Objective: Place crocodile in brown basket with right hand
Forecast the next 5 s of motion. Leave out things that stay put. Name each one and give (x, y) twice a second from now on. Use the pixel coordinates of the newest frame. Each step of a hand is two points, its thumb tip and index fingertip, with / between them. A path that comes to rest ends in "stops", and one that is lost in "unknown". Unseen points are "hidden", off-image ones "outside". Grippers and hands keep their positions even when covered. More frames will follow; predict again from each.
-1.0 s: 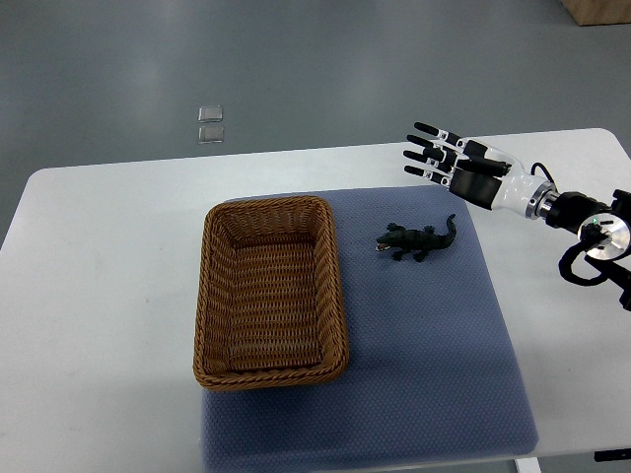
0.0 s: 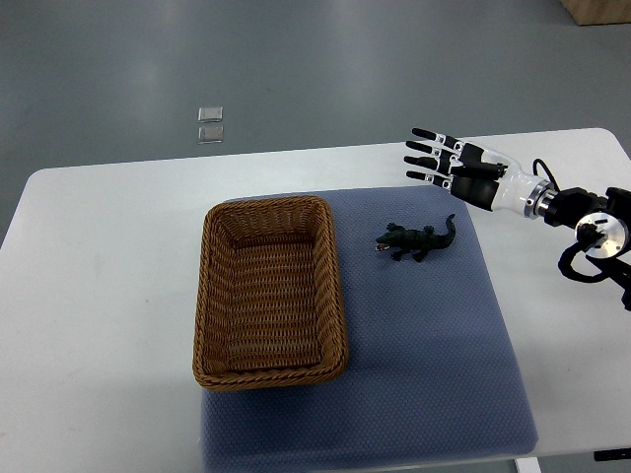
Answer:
dark green toy crocodile: (417, 240) (417, 240) (417, 240) (417, 240) (417, 240) (417, 240) (421, 238) (419, 232) (415, 220) (405, 198) (378, 186)
white and black robot hand: (424, 161)/(413, 131) (398, 201)/(378, 142) (394, 233)/(362, 171) (420, 257)/(367, 213) (437, 253)/(376, 220) (439, 254)/(378, 222) (434, 249)/(394, 228) (433, 240)/(392, 223) (427, 229)/(390, 212) (410, 208)/(382, 192) (384, 197)/(355, 179)

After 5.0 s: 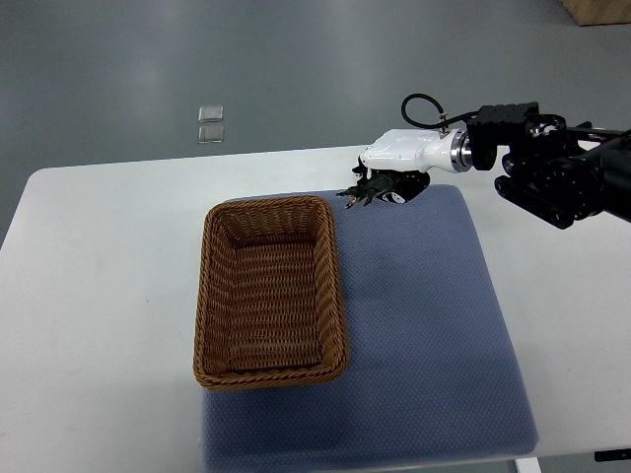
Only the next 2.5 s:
dark green toy crocodile: (379, 186) (302, 191) (242, 257) (237, 289) (238, 283) (238, 283)
white and black robot hand: (385, 197)/(356, 179) (312, 200)/(279, 183) (258, 265)/(210, 251) (278, 282)/(203, 254) (315, 234)/(249, 179) (339, 194)/(291, 114)

